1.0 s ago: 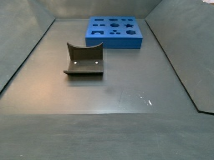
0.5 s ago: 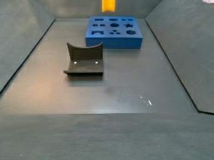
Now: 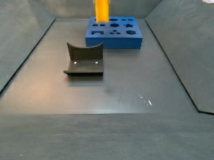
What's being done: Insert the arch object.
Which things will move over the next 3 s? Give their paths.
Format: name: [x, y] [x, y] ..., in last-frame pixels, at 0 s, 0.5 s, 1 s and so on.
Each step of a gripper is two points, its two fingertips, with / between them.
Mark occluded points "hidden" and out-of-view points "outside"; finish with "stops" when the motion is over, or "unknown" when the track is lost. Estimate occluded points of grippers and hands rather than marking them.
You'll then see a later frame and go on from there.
yellow arch peg: [102, 8] [98, 17] [98, 20] [96, 20] [96, 23] [98, 27] [99, 30]
robot gripper: [94, 4]/[110, 4] [91, 14]/[106, 14] [90, 17]/[105, 16] [88, 18]/[103, 17] [89, 20]/[104, 20] [91, 24]/[105, 24] [91, 28]/[105, 27]

